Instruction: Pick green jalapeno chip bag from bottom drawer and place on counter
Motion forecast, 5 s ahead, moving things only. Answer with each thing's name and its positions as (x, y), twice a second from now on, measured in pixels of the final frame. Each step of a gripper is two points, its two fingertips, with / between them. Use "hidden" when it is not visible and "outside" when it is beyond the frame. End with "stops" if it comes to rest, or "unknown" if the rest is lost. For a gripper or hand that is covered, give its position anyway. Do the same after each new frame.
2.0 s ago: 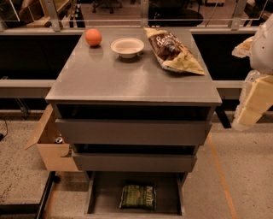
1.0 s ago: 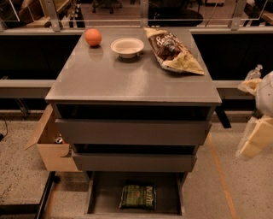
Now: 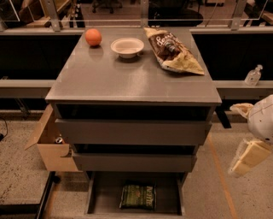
robot gripper with yellow padded fingers: (233, 174)/(231, 108) (210, 186)/(208, 123) (195, 201)/(193, 141) (186, 209)/(185, 154) (183, 210)/(183, 156) (181, 212)/(182, 161) (178, 214)/(180, 166) (174, 216)/(177, 171) (171, 217)/(173, 176) (170, 217)/(171, 177) (168, 216)/(168, 177)

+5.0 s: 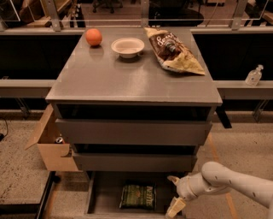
robot gripper with yellow padded fingers: (168, 216)/(168, 177) (164, 217)/(165, 178) (160, 217)/(161, 179) (156, 216)/(158, 179) (151, 212)/(156, 176) (148, 211)/(153, 176) (145, 209)/(150, 175) (143, 209)/(149, 175) (141, 208)/(147, 175) (139, 208)/(146, 176) (138, 210)/(145, 178)

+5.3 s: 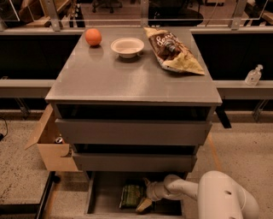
green jalapeno chip bag: (138, 195) (138, 198) (137, 198) (139, 198) (140, 197) (142, 195) (144, 194) (152, 192) (159, 189) (163, 187) (161, 178)
robot gripper with yellow padded fingers: (137, 211)/(144, 179) (137, 206)/(142, 185) (136, 201)/(140, 188) (138, 201)/(142, 188) (139, 201)/(143, 187) (142, 199)/(145, 185) (143, 198)/(146, 185) (152, 197)/(154, 183) (160, 195)/(161, 181) (164, 194)/(166, 179) (162, 187)/(164, 172)

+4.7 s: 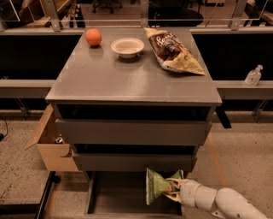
green jalapeno chip bag: (163, 187) (160, 174) (158, 162) (156, 153) (156, 144) (154, 130) (152, 115) (144, 98) (141, 93) (138, 80) (135, 68)
robot gripper with yellow padded fingers: (164, 194)/(166, 179) (162, 182)/(163, 167) (161, 170)/(161, 154) (160, 162)/(159, 146) (161, 153)/(158, 138) (161, 139)/(157, 124) (159, 124)/(154, 110) (153, 108)/(145, 93) (150, 103)/(141, 88) (148, 90)/(138, 76) (146, 77)/(135, 63)

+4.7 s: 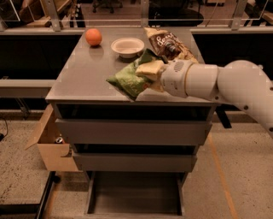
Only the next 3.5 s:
green jalapeno chip bag: (136, 75) (134, 64) (131, 53) (130, 52) (128, 51) (137, 67) (140, 72) (140, 72)
robot gripper with yellow padded fingers: (148, 86)/(136, 71) (146, 73)/(134, 59) (144, 60)/(132, 47) (143, 59)/(130, 47) (141, 59)/(127, 46) (147, 68)/(122, 30) (155, 71)/(125, 23) (168, 70)/(138, 17)

